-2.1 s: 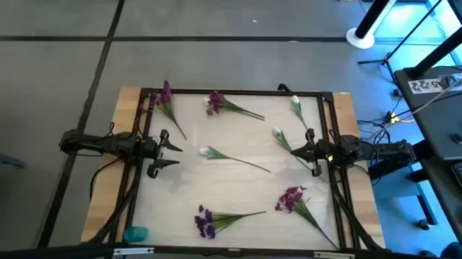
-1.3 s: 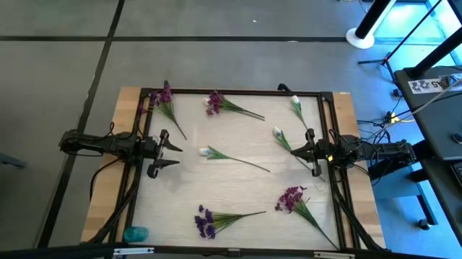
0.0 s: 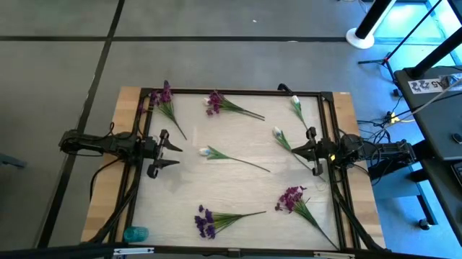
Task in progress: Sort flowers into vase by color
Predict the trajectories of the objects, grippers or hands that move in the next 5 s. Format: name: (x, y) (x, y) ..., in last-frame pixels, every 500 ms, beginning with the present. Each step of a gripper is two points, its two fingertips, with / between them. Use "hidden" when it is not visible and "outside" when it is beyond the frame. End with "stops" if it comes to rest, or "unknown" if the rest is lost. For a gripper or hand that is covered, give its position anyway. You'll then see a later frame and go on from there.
white tulip with green stem: (227, 158) (227, 158) (227, 158) (227, 158) (227, 158) (228, 157) (225, 162) (223, 164) (225, 160) (231, 156) (233, 169)
robot's left gripper: (182, 152)/(179, 163) (182, 152)/(179, 163) (182, 152)/(179, 163) (182, 152)/(179, 163) (182, 152)/(179, 163) (182, 149)/(181, 160) (177, 148)/(173, 158) (176, 168)/(169, 179) (176, 173)/(168, 183) (177, 173)/(169, 184) (210, 168)/(206, 180)
robot's right gripper: (292, 152)/(292, 151) (290, 163)/(290, 162) (278, 164)/(278, 162) (255, 177)/(255, 171) (231, 167)/(233, 161) (228, 158)/(230, 152) (226, 159)/(228, 153) (222, 168)/(224, 159) (223, 164)/(223, 164) (238, 156)/(238, 156) (231, 174)/(231, 173)

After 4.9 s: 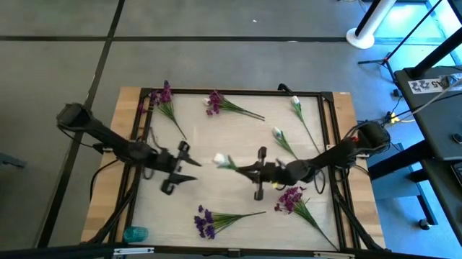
white tulip with green stem: (235, 168) (224, 171) (223, 172) (222, 170) (221, 168) (210, 162) (183, 144) (155, 126) (144, 118) (133, 109) (138, 117)
robot's left gripper: (202, 167)/(198, 179) (222, 171)/(219, 184) (230, 160)/(230, 171) (226, 169)/(226, 180) (228, 163)/(228, 169) (220, 161)/(220, 162) (163, 103)/(163, 103) (170, 123)/(170, 124) (157, 133)/(157, 133) (139, 113)/(139, 113) (143, 116)/(143, 116)
robot's right gripper: (236, 170)/(236, 170) (226, 173)/(226, 173) (226, 171)/(226, 170) (226, 169)/(226, 168) (226, 169)/(226, 168) (225, 177)/(226, 167) (224, 177)/(227, 163) (224, 178)/(227, 164) (224, 176)/(227, 163) (223, 168)/(227, 155) (222, 163)/(226, 151)

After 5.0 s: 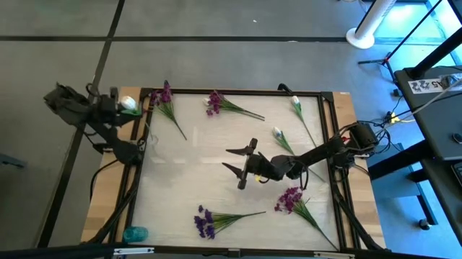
white tulip with green stem: (138, 117) (143, 128) (153, 132) (160, 130) (162, 128) (163, 127) (165, 127) (167, 127) stops
robot's left gripper: (143, 116)/(143, 116) (147, 127)/(148, 130) (140, 136)/(141, 141) (145, 142)/(146, 148) (147, 141)/(148, 147) (147, 139)/(149, 145) (150, 137)/(153, 143) (152, 138)/(155, 144) (154, 138)/(157, 144) (148, 144)/(150, 150) (171, 150)/(169, 157)
robot's right gripper: (222, 163)/(226, 151) (225, 164)/(229, 152) (235, 161)/(239, 149) (236, 165)/(240, 153) (236, 165)/(240, 153) (236, 165)/(240, 153) (236, 165)/(240, 153) (236, 167)/(239, 155) (235, 169)/(239, 156) (235, 171)/(239, 159) (249, 168)/(254, 157)

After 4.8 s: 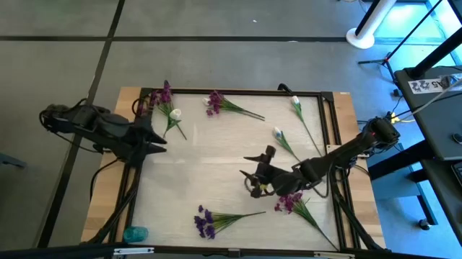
white tulip with green stem: (292, 150) (292, 150) (292, 150) (292, 150) (291, 149) (260, 159) (246, 182) (233, 186) (219, 177) (198, 168) (166, 162)
robot's left gripper: (167, 144)/(166, 151) (171, 161)/(167, 169) (176, 179)/(171, 187) (178, 183)/(174, 190) (181, 186)/(178, 194) (188, 186)/(185, 193) (216, 192)/(214, 201) (230, 186)/(229, 195) (234, 176)/(233, 180) (199, 161)/(199, 161) (165, 170)/(164, 171)
robot's right gripper: (240, 170)/(245, 158) (264, 156)/(270, 147) (266, 143)/(273, 136) (281, 140)/(288, 134) (281, 141)/(283, 139) (249, 151)/(249, 151) (239, 181)/(239, 180) (226, 184)/(226, 183) (225, 175)/(226, 171) (228, 189)/(231, 168) (228, 185)/(231, 164)

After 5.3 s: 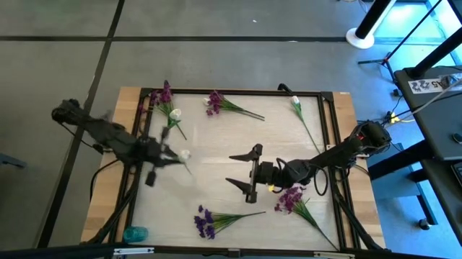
white tulip with green stem: (183, 160) (146, 117) (152, 121) (152, 127) (152, 133) (152, 139) (154, 139) (156, 139) (156, 138) (161, 139) (161, 139)
robot's left gripper: (184, 161)/(184, 162) (148, 113)/(148, 113) (155, 119)/(155, 119) (145, 127)/(146, 131) (142, 132)/(143, 135) (146, 136)/(147, 140) (148, 141)/(149, 145) (150, 133)/(151, 137) (145, 112)/(149, 119) (147, 97)/(150, 103) (151, 97)/(154, 102)
robot's right gripper: (226, 180)/(229, 159) (225, 181)/(229, 161) (225, 181)/(229, 161) (235, 165)/(241, 147) (258, 125)/(269, 113) (269, 105)/(281, 96) (268, 103)/(280, 94) (265, 101)/(277, 92) (260, 108)/(271, 98) (271, 100)/(283, 91) (291, 106)/(303, 103)

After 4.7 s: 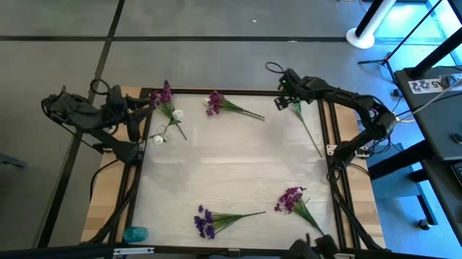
white tulip with green stem: (303, 121) (302, 121) (285, 115) (258, 125) (248, 140) (248, 148) (246, 151) (225, 141) (169, 103) (147, 92) (154, 109)
robot's left gripper: (153, 102)/(156, 107) (149, 96)/(153, 101) (152, 98)/(154, 103) (163, 119)/(162, 127) (195, 135)/(195, 143) (237, 146)/(237, 158) (249, 150)/(249, 158) (233, 150)/(233, 151) (160, 81)/(160, 81) (139, 82)/(139, 82) (155, 102)/(155, 102)
robot's right gripper: (283, 102)/(296, 96) (290, 107)/(298, 105) (277, 104)/(278, 104) (244, 108)/(244, 107) (245, 146)/(244, 145) (244, 149)/(243, 148) (241, 153)/(241, 150) (246, 156)/(244, 144) (247, 170)/(245, 153) (249, 172)/(248, 156) (249, 173)/(248, 156)

